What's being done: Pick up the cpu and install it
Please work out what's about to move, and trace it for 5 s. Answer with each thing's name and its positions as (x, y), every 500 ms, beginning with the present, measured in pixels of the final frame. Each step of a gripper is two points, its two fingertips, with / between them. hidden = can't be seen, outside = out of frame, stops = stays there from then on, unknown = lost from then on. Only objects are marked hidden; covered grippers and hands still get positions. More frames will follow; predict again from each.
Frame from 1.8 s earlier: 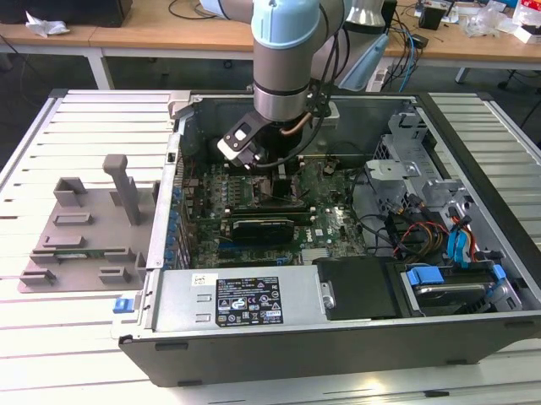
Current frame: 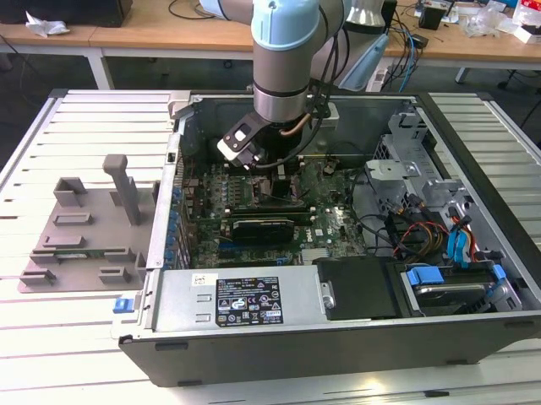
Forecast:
gripper: (276, 200)/(274, 182) (276, 200)/(274, 182) (276, 201)/(274, 181) (276, 200)/(273, 180) (276, 200)/(273, 179) (277, 199)/(274, 178) (276, 198)/(273, 178) (277, 197)/(274, 176) (277, 197)/(274, 176) (276, 191)/(274, 183) (275, 187)/(275, 187)

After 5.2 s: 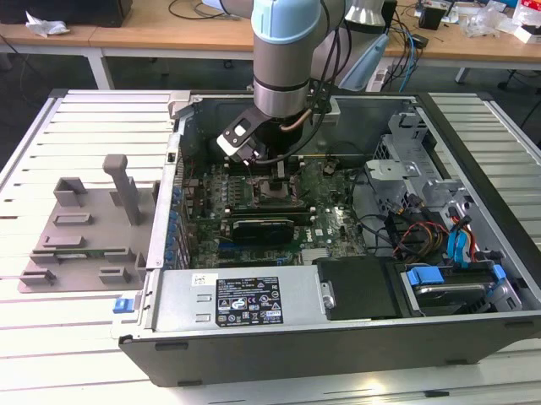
gripper: (275, 187)/(275, 187) (275, 188)/(275, 188) (275, 189)/(275, 188) (275, 184)/(275, 184) (277, 175)/(277, 175) (277, 175)/(277, 175) (277, 175)/(277, 174) (277, 174)/(277, 174) (277, 167)/(277, 167) (285, 165)/(285, 165) (301, 165)/(301, 165)

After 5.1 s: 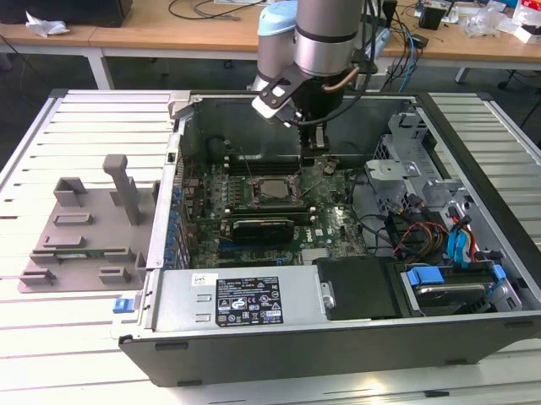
metal CPU socket load plate: (308, 179) (308, 179) (308, 179) (308, 179) (308, 179) (307, 178) (305, 177) (302, 176) (298, 176) (293, 175) (279, 184)
gripper: (305, 165)/(305, 165) (320, 166)/(320, 166) (330, 166)/(330, 166) (331, 172)/(331, 172) (331, 175)/(330, 174) (327, 175)/(327, 174) (322, 175)/(322, 174) (317, 174)/(316, 174) (309, 174)/(309, 173) (302, 173)/(302, 173) (299, 173)/(299, 173)

